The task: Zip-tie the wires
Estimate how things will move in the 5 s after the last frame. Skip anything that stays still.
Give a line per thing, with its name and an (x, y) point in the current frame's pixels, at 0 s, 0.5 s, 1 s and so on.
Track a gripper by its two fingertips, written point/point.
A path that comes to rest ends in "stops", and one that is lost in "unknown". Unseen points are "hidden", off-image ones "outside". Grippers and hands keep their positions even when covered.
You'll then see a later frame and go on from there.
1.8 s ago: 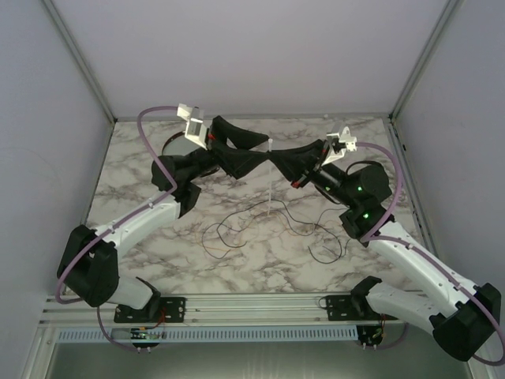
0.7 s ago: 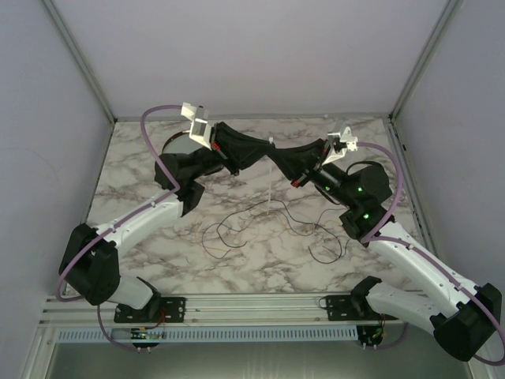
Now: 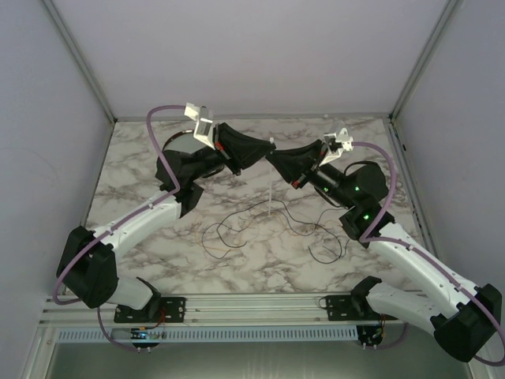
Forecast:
white zip tie: (271, 176) (271, 177) (271, 177) (272, 177) (272, 178) (268, 171) (256, 152) (248, 141) (243, 141) (246, 161) (251, 189)
robot's left gripper: (275, 144)/(275, 144) (275, 144)/(275, 145) (274, 146)/(275, 151) (275, 149)/(275, 149) (275, 148)/(275, 152) (275, 150)/(276, 151) (263, 141)/(264, 141) (252, 139)/(253, 139) (245, 131)/(245, 132) (243, 153)/(243, 153) (251, 167)/(251, 167)
robot's right gripper: (266, 155)/(267, 153) (266, 156)/(266, 156) (267, 158)/(268, 158) (265, 159)/(266, 159) (266, 158)/(266, 158) (266, 158)/(266, 158) (276, 168)/(300, 148) (284, 179)/(311, 158) (285, 183)/(312, 162) (285, 189)/(311, 168) (283, 198)/(306, 175)

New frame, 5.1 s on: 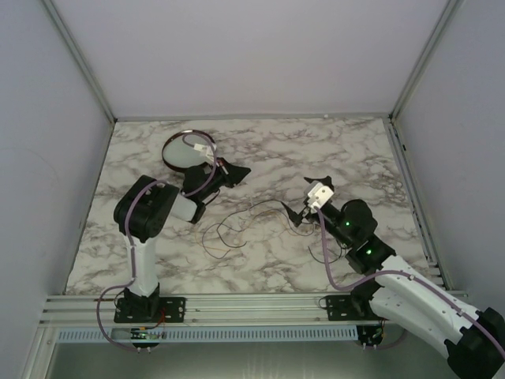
robot's left gripper: (250, 168)/(250, 168) (250, 170)/(250, 170) (250, 171)/(250, 171) (250, 171)/(250, 171) (249, 173)/(249, 173) (248, 173)/(248, 173) (248, 172)/(248, 172) (248, 172)/(248, 172) (248, 176)/(248, 176) (252, 177)/(252, 177) (254, 186)/(255, 186)
robot's right gripper: (281, 201)/(302, 178) (267, 219)/(280, 200) (234, 237)/(247, 225) (229, 243)/(239, 235) (229, 240)/(236, 234) (234, 238)/(235, 237) (219, 227)/(219, 227) (208, 236)/(209, 235) (208, 236)/(215, 227) (260, 218)/(274, 208) (278, 220)/(290, 207)

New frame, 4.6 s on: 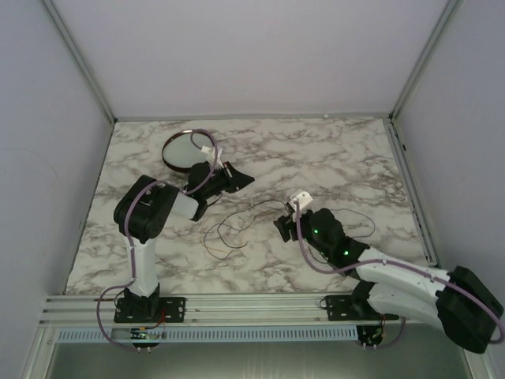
white zip tie: (252, 199) (253, 203) (254, 208) stops
robot's left gripper: (253, 178)/(253, 178) (254, 190)/(254, 190) (258, 193)/(258, 193) stops
robot's right gripper: (273, 221)/(286, 210) (277, 223)/(290, 207) (276, 232)/(285, 213) (276, 242)/(278, 223) (267, 236)/(268, 222) (260, 231)/(260, 217) (256, 231)/(257, 220) (253, 227)/(254, 221) (257, 232)/(259, 226) (260, 230)/(262, 225) (253, 227)/(253, 227)

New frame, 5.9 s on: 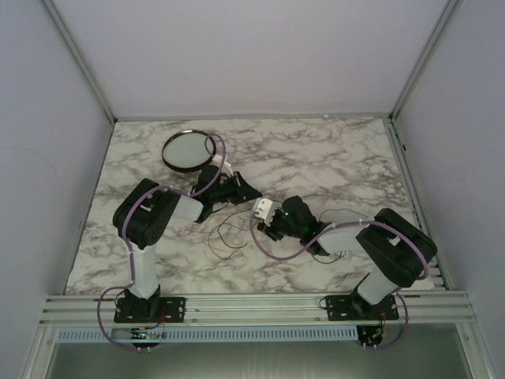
robot's right gripper: (259, 228)/(262, 219) (258, 228)/(258, 227) (236, 228)/(236, 228) (231, 229)/(234, 220) (259, 226)/(263, 216) (265, 227)/(266, 221) (260, 227)/(261, 218) (257, 227)/(258, 220) (254, 227)/(254, 226) (253, 227)/(253, 227) (250, 230)/(250, 230)

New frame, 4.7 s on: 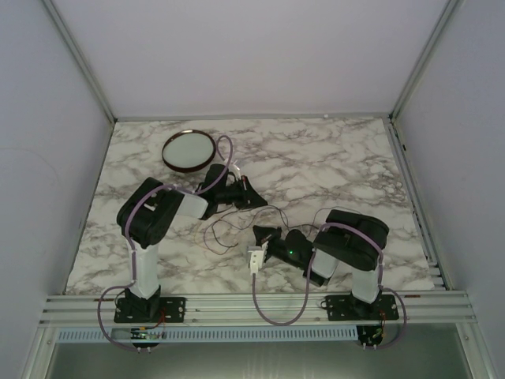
robot's right gripper: (252, 228)/(252, 227) (250, 231)/(250, 231) (250, 235)/(250, 232) (250, 238)/(250, 233) (252, 235)/(253, 228) (255, 231)/(256, 224) (252, 230)/(253, 226) (251, 233)/(251, 232) (256, 232)/(257, 226) (258, 229)/(259, 223) (256, 227)/(257, 223)

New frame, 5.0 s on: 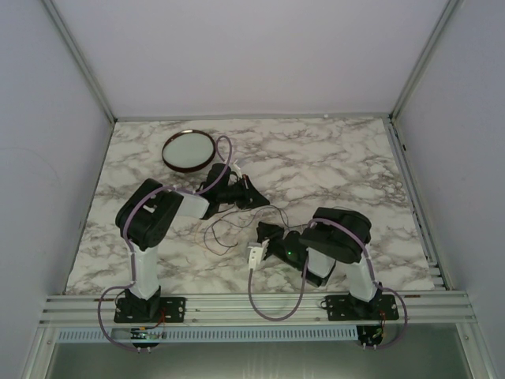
robot's right gripper: (256, 227)/(257, 223) (264, 228)/(265, 225) (258, 226)/(259, 222) (257, 231)/(259, 226) (255, 236)/(256, 232) (250, 238)/(251, 234) (251, 243)/(252, 239) (254, 242)/(255, 239) (255, 240)/(255, 240) (259, 239)/(260, 235) (260, 240)/(262, 232)

